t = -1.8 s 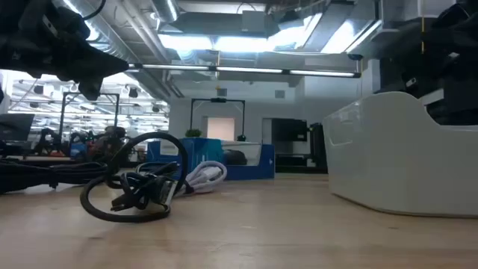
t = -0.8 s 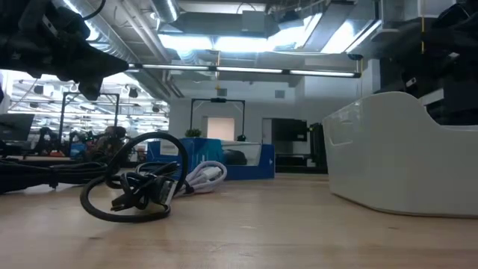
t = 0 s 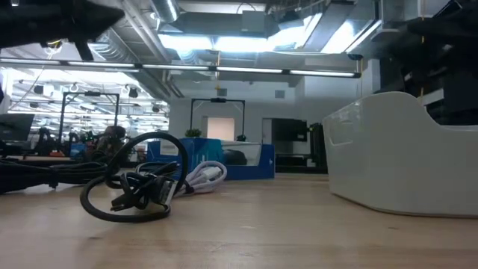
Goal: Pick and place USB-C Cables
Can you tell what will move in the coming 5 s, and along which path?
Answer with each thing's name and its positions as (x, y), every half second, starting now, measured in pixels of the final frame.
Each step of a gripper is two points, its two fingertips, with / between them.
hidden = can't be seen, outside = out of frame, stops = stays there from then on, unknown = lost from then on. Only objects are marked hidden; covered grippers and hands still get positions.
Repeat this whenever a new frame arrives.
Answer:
robot's left gripper: (123, 9)/(123, 9) outside (173, 3)/(173, 3) (215, 45)/(215, 45) (215, 47)/(215, 47) (214, 50)/(214, 50) stops
robot's right gripper: (413, 28)/(392, 48) outside/(387, 18) (364, 33)/(368, 39) (355, 101)/(360, 103) (357, 152)/(369, 153) (349, 155)/(361, 156) (349, 155)/(361, 156) (354, 170)/(367, 170) (357, 185)/(370, 184) (361, 185)/(363, 185) (364, 150)/(366, 150)

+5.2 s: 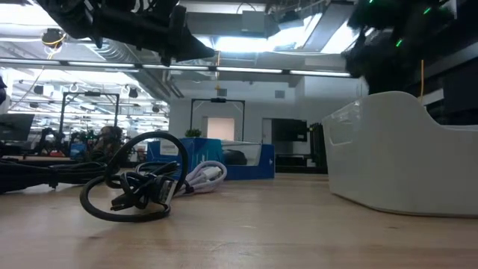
white coiled cable: hidden (429, 49) (434, 89) (426, 78) (424, 81) hidden hidden hidden hidden hidden hidden
robot's right gripper: (370, 123)/(372, 125) (432, 57)/(429, 63) (448, 107)/(444, 111) (427, 91)/(421, 96) (430, 91)/(420, 100) (432, 93)/(421, 102) (431, 94)/(422, 101) (382, 55)/(382, 55) (360, 40)/(360, 40) (375, 83)/(375, 83) (343, 90)/(343, 90)

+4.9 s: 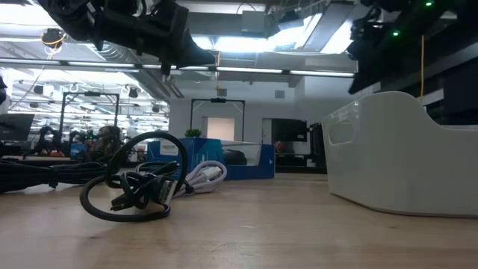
robot's left gripper: (215, 60)/(215, 60) (216, 61)/(216, 61) (205, 66)/(205, 66) (183, 51)/(183, 51) (116, 86)/(116, 86) (95, 112)/(95, 112) (82, 138)/(82, 139) (97, 143)/(103, 140) (65, 149)/(77, 146) (39, 182)/(58, 184) (48, 193)/(55, 194)
robot's right gripper: (351, 93)/(351, 93) (347, 97)/(347, 97) (349, 99)/(350, 99) (349, 99)/(349, 99) (349, 99)/(349, 99) (353, 112)/(353, 112) (349, 109)/(349, 109) stops

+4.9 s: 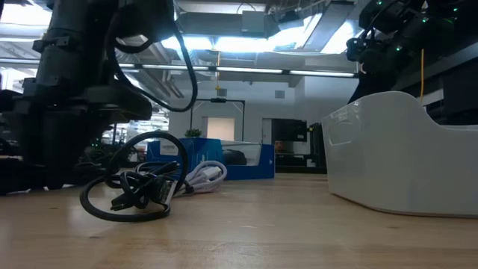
thick black cable bundle: (49, 176) (63, 148) (183, 28) (231, 45) (278, 61) (323, 69) (365, 73) (407, 76) (437, 99) hidden hidden
robot's left gripper: (46, 192)/(56, 193) (79, 162)/(87, 161) (211, 46)/(216, 40) (261, 49)/(265, 44) (301, 50)/(304, 46) (342, 63)/(345, 57) (391, 9)/(394, 2) (454, 34)/(460, 25) (444, 76)/(457, 64) (436, 84)/(452, 69) (358, 70)/(369, 57)
robot's right gripper: (350, 110)/(350, 110) (350, 110)/(350, 110) (351, 111)/(351, 111) (346, 83)/(346, 83) (361, 67)/(361, 67) (369, 75)/(369, 75) (369, 78)/(369, 78) (376, 83)/(376, 83) (377, 84)/(377, 84) (377, 85)/(377, 85) (381, 88)/(381, 88)

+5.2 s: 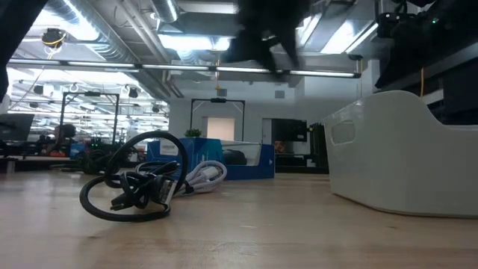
lavender coiled cable: (194, 179) (194, 179) (212, 158) (231, 136) (249, 115) (321, 65) (400, 51) (440, 87) hidden hidden hidden
robot's left gripper: (283, 83)/(296, 72) (208, 137)/(226, 134) (179, 185)/(195, 187) (187, 193)/(191, 194) (272, 120)/(275, 120) (349, 55)/(352, 53) (436, 25)/(441, 20) (448, 67)/(465, 50) (443, 70)/(463, 51) (394, 82)/(412, 64) (336, 57)/(355, 33)

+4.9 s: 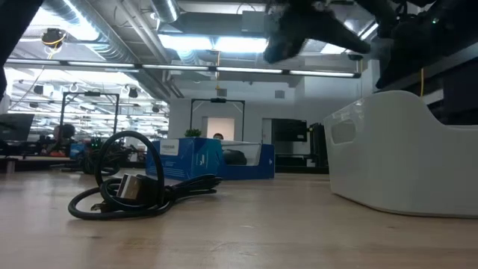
looped black USB cable: (142, 182) (142, 182) (142, 182) (142, 182) (138, 183) (139, 182) (194, 147) (283, 91) (347, 61) (388, 87) hidden
robot's left gripper: (365, 54)/(385, 28) (238, 89)/(256, 77) (224, 101)/(243, 93) (184, 138)/(203, 134) (172, 183)/(195, 181) (164, 203)/(183, 202) (219, 190)/(220, 190) (297, 98)/(297, 98) (363, 61)/(363, 61) (423, 61)/(424, 61) (447, 65)/(456, 57)

